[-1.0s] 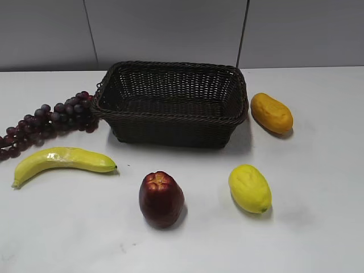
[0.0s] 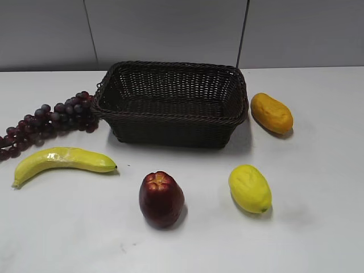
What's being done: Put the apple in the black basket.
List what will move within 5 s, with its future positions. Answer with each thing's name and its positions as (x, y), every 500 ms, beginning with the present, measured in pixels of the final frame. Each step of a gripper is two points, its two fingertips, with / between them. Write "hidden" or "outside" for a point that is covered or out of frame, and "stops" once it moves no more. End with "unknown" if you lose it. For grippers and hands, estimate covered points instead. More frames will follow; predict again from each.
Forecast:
dark red apple: (162, 200) (162, 200) (162, 200) (162, 200) (162, 200) (162, 200) (161, 200) (160, 202) (163, 182) (168, 95) (178, 24)
robot's right gripper: outside outside (345, 125)/outside (251, 129)/(286, 123) (154, 170)/(188, 156) (140, 199)/(176, 181) (136, 195)/(172, 179) (140, 205)/(173, 191) (147, 204)/(180, 189) (121, 114)/(157, 102) (163, 24)/(196, 6)

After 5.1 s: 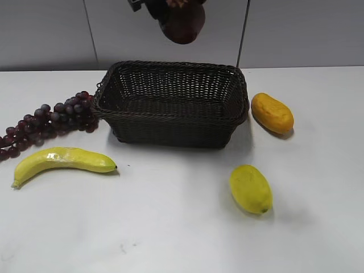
dark red apple: (182, 20) (192, 61) (202, 102) (195, 100) (192, 99) stops
robot's right gripper: (166, 20)/(199, 3) (185, 73)/(212, 70) (190, 100)/(213, 93) (182, 100)/(207, 91) (176, 57)/(206, 50) outside (222, 24)/(259, 18) (355, 120)/outside outside outside outside

